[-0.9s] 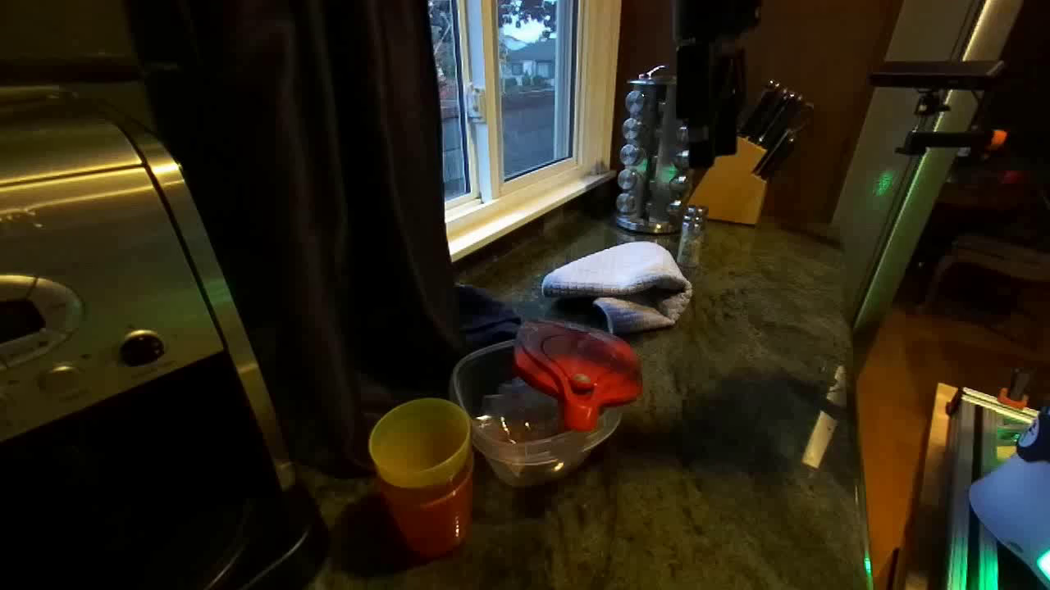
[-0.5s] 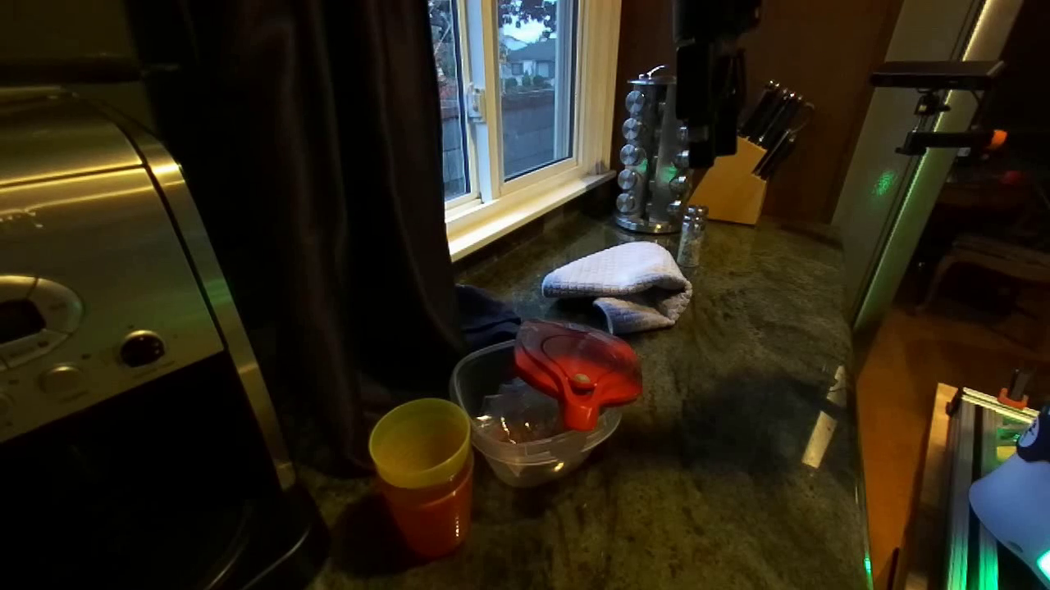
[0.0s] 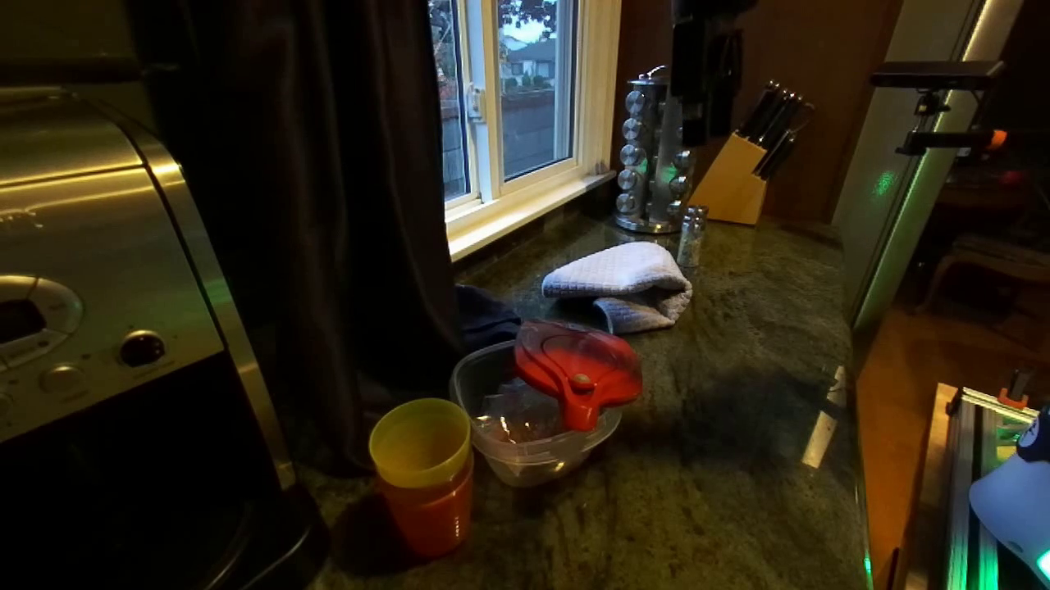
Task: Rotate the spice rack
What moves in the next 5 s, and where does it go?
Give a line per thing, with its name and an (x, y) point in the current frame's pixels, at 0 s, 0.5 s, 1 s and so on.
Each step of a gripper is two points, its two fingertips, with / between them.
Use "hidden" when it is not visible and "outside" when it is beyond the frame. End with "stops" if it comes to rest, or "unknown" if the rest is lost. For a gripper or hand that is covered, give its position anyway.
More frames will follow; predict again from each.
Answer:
black robot gripper: (692, 144)/(719, 134) outside outside outside outside outside (691, 8)/(712, 2) (680, 47)/(704, 44) (674, 62)/(699, 57) (663, 72)/(691, 68) (664, 78)/(692, 73)

